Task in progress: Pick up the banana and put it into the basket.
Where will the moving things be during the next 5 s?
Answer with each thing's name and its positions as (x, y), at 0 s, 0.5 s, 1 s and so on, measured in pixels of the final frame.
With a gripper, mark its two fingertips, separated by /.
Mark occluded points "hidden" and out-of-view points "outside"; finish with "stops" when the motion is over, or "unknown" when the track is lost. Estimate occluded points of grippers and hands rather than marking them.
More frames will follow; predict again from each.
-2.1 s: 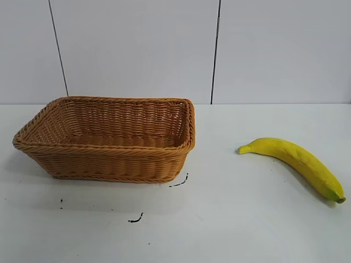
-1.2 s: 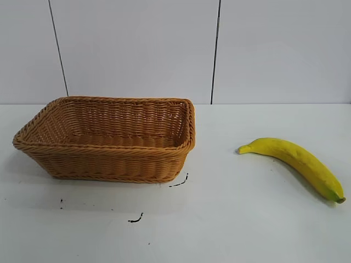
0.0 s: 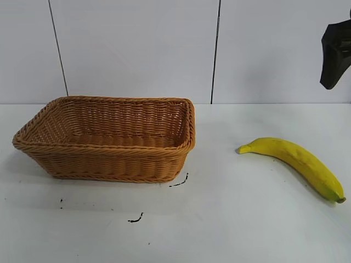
yellow banana: (300, 161) (300, 161) (300, 161) (300, 161) (300, 161) (300, 161) (300, 161) (304, 116) (291, 72) (239, 70) (171, 72)
black robot gripper: (328, 89)/(350, 78) (310, 104)/(346, 93) (298, 117)/(335, 105) (286, 144)/(322, 131) (278, 162)/(314, 149) (281, 164)/(312, 152) (287, 164)/(309, 153) (294, 121)/(314, 111) (283, 77)/(302, 68) (232, 75)/(249, 65) (165, 78)/(179, 67)

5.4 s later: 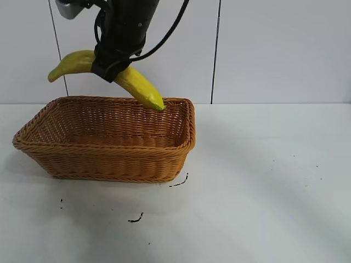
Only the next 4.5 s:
yellow banana: (110, 73) (109, 104) (107, 135) stops
black robot gripper: (106, 81)/(118, 69) (104, 105)/(116, 94) (101, 130)/(114, 118) (110, 101)/(140, 86) (162, 82)/(201, 73) (227, 74)/(268, 70) (277, 70)/(318, 69) (325, 81)/(350, 80) outside outside

